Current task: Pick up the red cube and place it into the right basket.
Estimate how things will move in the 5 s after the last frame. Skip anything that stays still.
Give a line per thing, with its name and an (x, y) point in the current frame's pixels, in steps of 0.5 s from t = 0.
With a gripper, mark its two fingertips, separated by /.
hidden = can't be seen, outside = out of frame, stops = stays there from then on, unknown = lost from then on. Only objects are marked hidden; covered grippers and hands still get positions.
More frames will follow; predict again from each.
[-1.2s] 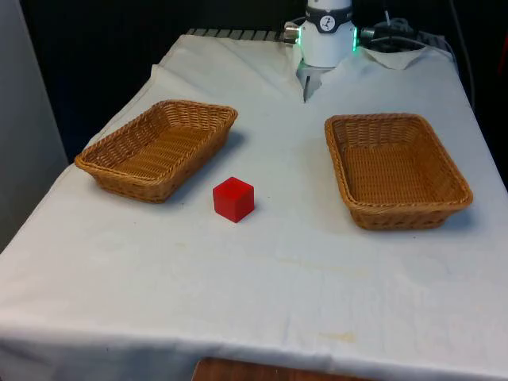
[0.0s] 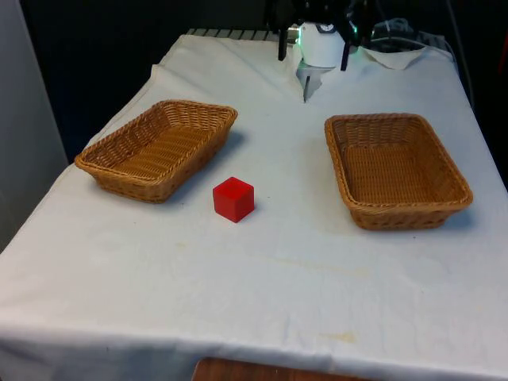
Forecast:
red cube: (233, 199) (233, 199) (233, 199) (233, 199) (233, 199) (233, 199) (233, 199) (231, 196) (226, 188) (220, 174) (210, 151)
black robot gripper: (281, 60)/(343, 70) (273, 88)/(332, 100) (264, 117)/(321, 131) (251, 143)/(304, 157) (230, 162)/(281, 176) (213, 175)/(262, 190) (202, 186)/(249, 203) (196, 192)/(240, 209) (198, 188)/(233, 203) (195, 176)/(226, 190) (185, 154)/(216, 167)

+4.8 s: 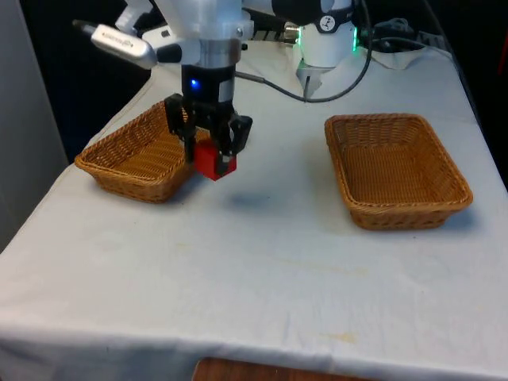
red cube: (214, 159) (203, 140) (190, 128) (174, 121) (161, 123) (155, 140) (157, 155) stops
black robot gripper: (190, 161)/(221, 175) (178, 143)/(210, 155) (165, 133)/(197, 143) (150, 127)/(182, 137) (138, 130)/(170, 138) (132, 146)/(164, 152) (132, 155)/(168, 160) (123, 147)/(172, 153) (116, 127)/(168, 133) (123, 114)/(178, 121) (136, 103)/(193, 112)

